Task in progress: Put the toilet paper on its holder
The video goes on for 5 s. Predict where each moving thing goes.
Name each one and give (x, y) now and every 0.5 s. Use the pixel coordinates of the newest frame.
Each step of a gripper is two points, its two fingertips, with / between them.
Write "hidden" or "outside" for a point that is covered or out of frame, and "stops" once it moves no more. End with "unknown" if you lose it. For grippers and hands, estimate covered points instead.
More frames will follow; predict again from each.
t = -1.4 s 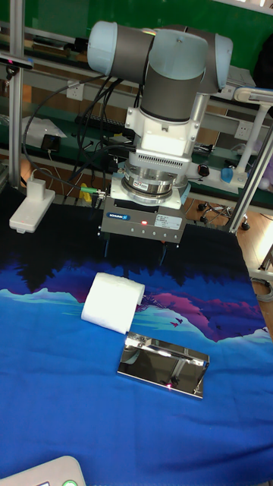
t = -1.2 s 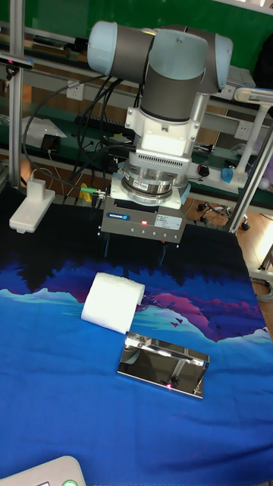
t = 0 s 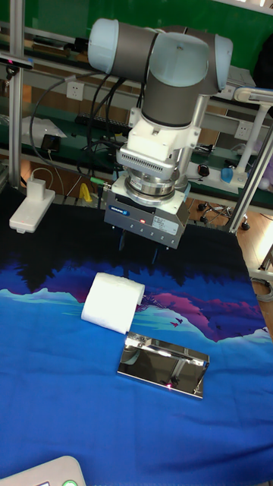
two-finger robot gripper: (120, 250)/(153, 263) (123, 252)/(145, 260) (126, 253)/(137, 257) (129, 255)/(133, 256) (131, 257)/(136, 258) (134, 257)/(138, 258) (136, 257)/(140, 258) (134, 256)/(138, 257) (133, 260)/(137, 261) (133, 264)/(137, 265) (134, 264)/(138, 266)

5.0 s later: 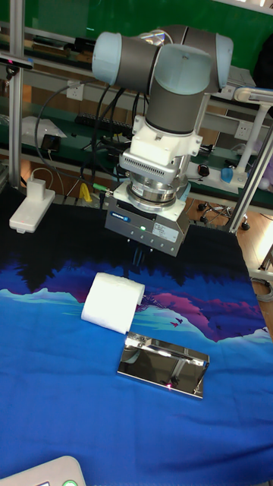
two-finger robot gripper: (134, 264)/(138, 266) (133, 263)/(137, 264) (132, 261)/(136, 263) (131, 260)/(136, 261) (130, 260)/(135, 262) (127, 269)/(136, 272) (121, 284)/(139, 289) (111, 298)/(142, 306) (89, 307)/(143, 322) (87, 306)/(138, 324) (86, 304)/(134, 321)

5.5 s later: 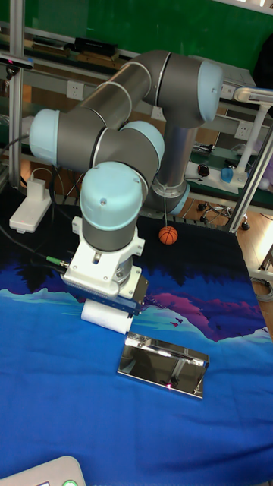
white toilet paper roll: (113, 302) (113, 302) (113, 302) (113, 302) (113, 302) (114, 303) (115, 304) (116, 304) (116, 304) (117, 305) (118, 305)
two-finger robot gripper: (84, 302)/(133, 318) (88, 297)/(136, 313) (91, 293)/(139, 307) (90, 294)/(138, 308) (90, 294)/(138, 309) (91, 295)/(139, 308) (93, 295)/(141, 307) (94, 296)/(141, 308) (94, 296)/(142, 309) (95, 296)/(142, 309) (96, 297)/(144, 309)

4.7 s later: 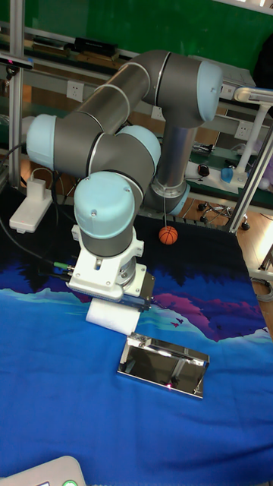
white toilet paper roll: (117, 305) (119, 305) (122, 304) (122, 305) (121, 305) (122, 305) (123, 305) (122, 305) (120, 303) (118, 303) (116, 305)
two-finger robot gripper: (95, 296)/(142, 310) (97, 297)/(145, 309) (100, 297)/(149, 307) (99, 298)/(148, 307) (99, 298)/(148, 306) (99, 298)/(148, 307) (100, 298)/(149, 309) (99, 297)/(148, 309) (97, 294)/(146, 306) (96, 287)/(146, 298) (94, 290)/(144, 300)

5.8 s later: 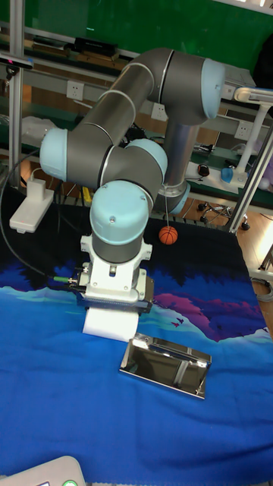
white toilet paper roll: (112, 313) (112, 313) (111, 313) (110, 313) (107, 313) (105, 314) (103, 315) stops
two-finger robot gripper: (88, 308)/(139, 315) (88, 306)/(139, 314) (88, 303)/(139, 313) (88, 300)/(139, 311) (87, 297)/(139, 307) (87, 293)/(140, 302) (85, 293)/(139, 302) (80, 301)/(135, 307) (76, 307)/(132, 311) (75, 306)/(130, 312) (75, 306)/(131, 314)

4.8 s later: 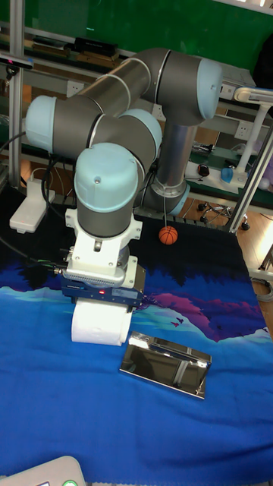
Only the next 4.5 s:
two-finger robot gripper: (74, 304)/(129, 313) (78, 308)/(134, 315) (77, 310)/(129, 316) (76, 313)/(124, 318) (75, 313)/(126, 321) (74, 313)/(130, 324) (77, 313)/(132, 325) (79, 314)/(134, 326) (79, 313)/(132, 326) (79, 313)/(131, 326)

